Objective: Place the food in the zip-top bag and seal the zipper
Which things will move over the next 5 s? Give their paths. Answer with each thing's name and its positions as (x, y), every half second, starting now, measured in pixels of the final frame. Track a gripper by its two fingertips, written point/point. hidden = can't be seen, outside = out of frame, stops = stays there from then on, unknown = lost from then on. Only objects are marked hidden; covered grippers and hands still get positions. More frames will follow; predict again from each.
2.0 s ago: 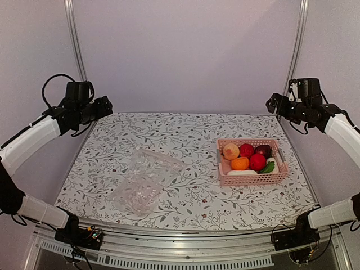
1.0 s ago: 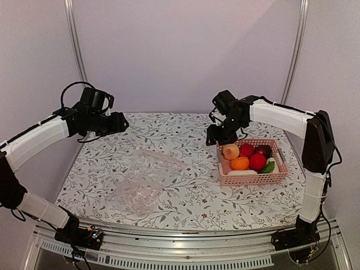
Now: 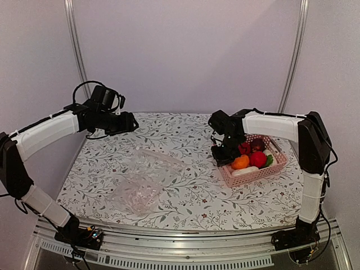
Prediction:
pink plastic basket: (251, 160) (244, 172) (244, 172) (244, 172) (247, 162) (245, 163) stops
red apple: (258, 160) (250, 168) (249, 168) (249, 168) (246, 155) (243, 156) stops
orange: (240, 163) (239, 182) (237, 182) (237, 182) (250, 170) (246, 171) stops
red pomegranate: (244, 149) (232, 164) (231, 164) (231, 164) (233, 161) (229, 163) stops
yellow peach: (229, 152) (222, 175) (223, 175) (223, 175) (237, 173) (233, 175) stops
dark purple fruit: (258, 146) (243, 155) (242, 155) (242, 155) (231, 148) (227, 149) stops
white radish with green leaves: (269, 159) (263, 164) (262, 164) (262, 164) (250, 147) (245, 148) stops
white oblong vegetable: (245, 172) (252, 186) (251, 186) (251, 186) (260, 168) stops
robot's left gripper: (126, 129)/(138, 126) (133, 131)/(145, 129) (136, 127)/(148, 126) (132, 127)/(145, 125) (129, 131)/(142, 129) (129, 132)/(142, 129) (125, 142)/(138, 137) (125, 173)/(135, 169) (129, 185)/(137, 183) (132, 185)/(139, 183) (138, 179)/(144, 178)
robot's right gripper: (218, 166)/(220, 165) (228, 187)/(234, 181) (219, 146)/(232, 144) (221, 148)/(231, 151) (222, 154)/(223, 154) (211, 150)/(221, 150) (184, 141)/(191, 140) (172, 159)/(177, 159) (163, 164)/(168, 165) (167, 164)/(172, 165) (174, 156)/(180, 157)

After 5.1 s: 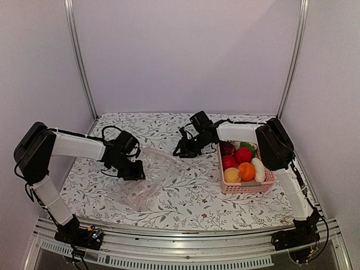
clear zip-top bag: (147, 178) (147, 177) (153, 158) (158, 146) (161, 141) (158, 143) (154, 146) (156, 138) (159, 137) (158, 141) (158, 136)
robot's left gripper: (138, 178)/(144, 178) (139, 176)/(145, 176) (132, 149)/(147, 146) (143, 117)/(155, 110) (153, 118)/(164, 110) (155, 118)/(165, 110) (156, 118)/(157, 117) (156, 112)/(157, 112) (161, 112)/(161, 112) (161, 118)/(174, 114) (163, 118)/(164, 118)
robot's right gripper: (174, 155)/(179, 157) (168, 160)/(172, 162) (173, 148)/(173, 148) (168, 123)/(168, 123) (172, 124)/(172, 124) (169, 128)/(170, 128) (159, 136)/(168, 129) (170, 107)/(182, 103) (167, 120)/(177, 119) (174, 120)/(174, 120) (175, 119)/(175, 119)

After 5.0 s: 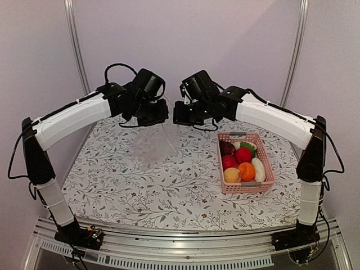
clear zip-top bag: (157, 136) (170, 128) (175, 135) (174, 135) (178, 129) (172, 123) (170, 124) (174, 137) (175, 137) (176, 138) (180, 136)
red apple: (243, 156) (243, 156) (243, 156) (243, 156) (243, 156) (243, 156) (243, 156) (243, 156) (242, 156) (240, 125) (223, 113)
robot's left gripper: (163, 118)/(164, 118) (164, 115)/(171, 112) (174, 122)/(186, 119) (180, 121)/(188, 120) (177, 120)/(177, 120) (173, 117)/(173, 117) (165, 119)/(165, 119) (174, 134)/(174, 134) (178, 133)/(178, 133) (181, 135)/(181, 135) (187, 132)/(187, 132)
robot's right gripper: (175, 119)/(175, 119) (196, 114)/(196, 114) (191, 116)/(191, 116) (190, 116)/(190, 116) (206, 120)/(206, 120) (189, 115)/(199, 119) (236, 132)/(245, 135) (236, 151)/(250, 155) (237, 153)/(249, 156) (242, 127)/(253, 131) (212, 99)/(220, 104)

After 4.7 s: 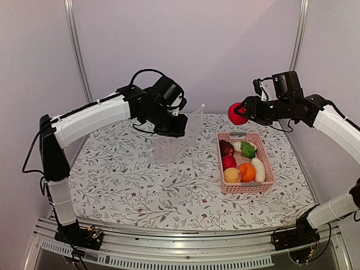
clear zip-top bag: (177, 138) (181, 134) (180, 133) (172, 134) (162, 129) (163, 133) (168, 139) (169, 140) stops
red apple: (238, 114) (215, 113) (198, 114) (185, 127) (163, 142) (156, 150) (154, 153) (153, 152) (152, 150) (153, 149) (156, 148)
orange: (246, 172) (246, 172) (246, 172) (246, 172) (246, 172) (246, 172) (246, 172) (246, 169) (242, 150) (218, 114) (195, 112)
robot's left gripper: (183, 134)/(183, 134) (189, 130)/(189, 130) (187, 120)/(187, 120) (184, 120)/(184, 120) (162, 119)/(162, 119) (153, 117)/(153, 117) (172, 131)/(172, 131) (172, 134)/(172, 134) (174, 132)/(174, 132) (181, 133)/(181, 133) (183, 129)/(183, 129)
robot's right gripper: (234, 112)/(245, 116) (202, 102)/(209, 107) (195, 112)/(204, 117) (185, 120)/(202, 124) (214, 92)/(228, 101) (241, 136)/(255, 140) (248, 167)/(260, 169) (242, 171)/(254, 174) (247, 145)/(256, 147) (218, 111)/(225, 115) (192, 110)/(198, 115)

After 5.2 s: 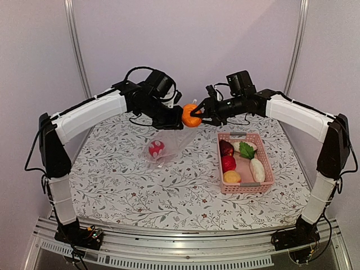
orange: (192, 115) (193, 124) (167, 149) (166, 149) (165, 149) (164, 149) (164, 149) (164, 149) (164, 149) (163, 150) (168, 153)
red pomegranate: (228, 164) (228, 164) (228, 164) (228, 164) (228, 164) (229, 164) (232, 156) (216, 127) (197, 114) (180, 137) (176, 154)
robot's left gripper: (183, 128)/(183, 128) (183, 126)/(183, 126) (182, 125)/(182, 125) (173, 121)/(173, 121) (174, 124)/(174, 124) (174, 128)/(174, 128) (174, 128)/(174, 128) (176, 128)/(176, 128) (177, 128)/(177, 128) (179, 128)/(179, 128) (175, 125)/(175, 125)
robot's right gripper: (191, 116)/(197, 120) (192, 124)/(200, 128) (192, 117)/(205, 123) (231, 141)/(245, 146) (227, 157)/(242, 161) (223, 164)/(237, 167) (228, 162)/(240, 165) (210, 122)/(221, 125) (188, 116)/(198, 120) (185, 118)/(197, 124) (201, 106)/(215, 113)

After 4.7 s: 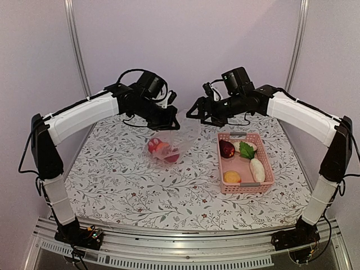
clear zip-top bag: (173, 139) (178, 138) (182, 138) (183, 142) (183, 144) (185, 140) stops
red apple: (155, 146) (165, 150) (170, 152) (167, 151) (167, 150) (170, 146) (170, 144) stops
orange: (163, 150) (172, 155) (178, 158) (177, 158) (176, 157) (175, 153) (176, 152) stops
red pomegranate: (171, 155) (180, 154) (185, 155) (185, 159) (183, 161) (180, 159) (180, 157) stops
yellow peach: (232, 178) (232, 178) (232, 178) (232, 178) (232, 178) (232, 178) (232, 178) (232, 178) (233, 173) (228, 143) (206, 148)
robot's left gripper: (179, 128)/(179, 128) (172, 117)/(172, 117) (174, 120)/(175, 120) (178, 133)/(184, 133) (172, 133)/(172, 133) (170, 128)/(170, 128) (172, 125)/(172, 125) (176, 125)/(176, 125) (174, 127)/(174, 127) (175, 126)/(175, 126) (177, 126)/(177, 126)
robot's right gripper: (187, 116)/(200, 122) (206, 102)/(218, 107) (192, 118)/(204, 121) (200, 116)/(200, 116) (204, 123)/(204, 123) (202, 126)/(211, 128) (226, 147)/(239, 149) (226, 172)/(241, 172) (226, 180)/(240, 179) (224, 133)/(237, 133) (203, 101)/(214, 102)

